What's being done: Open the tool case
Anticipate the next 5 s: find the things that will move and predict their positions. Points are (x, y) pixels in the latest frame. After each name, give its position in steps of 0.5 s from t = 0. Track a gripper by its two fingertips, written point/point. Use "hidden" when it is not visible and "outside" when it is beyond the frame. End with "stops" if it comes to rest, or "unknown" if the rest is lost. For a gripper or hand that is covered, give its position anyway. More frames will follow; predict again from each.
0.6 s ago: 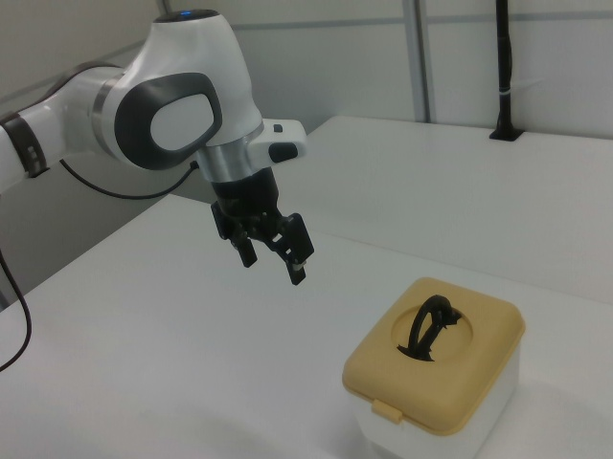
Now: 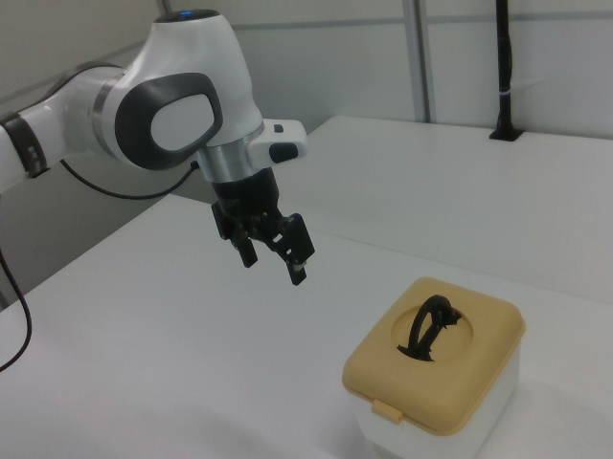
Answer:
tan lid with black handle: (434, 354) (434, 354) (434, 354) (434, 354) (434, 354) (434, 354) (434, 354) (422, 345) (389, 320) (356, 296) (322, 305)
gripper: (300, 281)/(255, 266) (339, 292)/(294, 274) (418, 305)/(365, 290) (449, 314)/(394, 299) (453, 327)/(400, 312) (443, 329)/(412, 320) (433, 327)/(420, 324) (430, 325)/(424, 324) (429, 309)/(423, 307) (368, 267)/(362, 265) (296, 278)/(291, 277)

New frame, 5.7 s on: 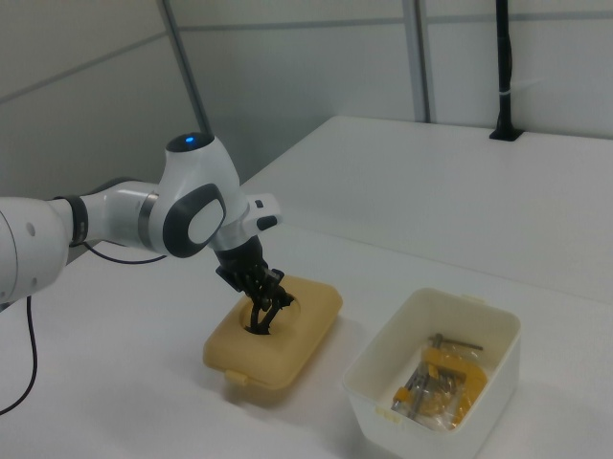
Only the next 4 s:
tan lid with black handle: (273, 331) (272, 342) (272, 348) stops
gripper: (268, 309)/(263, 308) (265, 319)/(261, 317) (264, 330)/(260, 328) (275, 317)/(255, 310) (293, 290)/(252, 278) (324, 289)/(276, 274) (325, 293)/(278, 278) (307, 299)/(259, 284) (311, 299)/(264, 284)

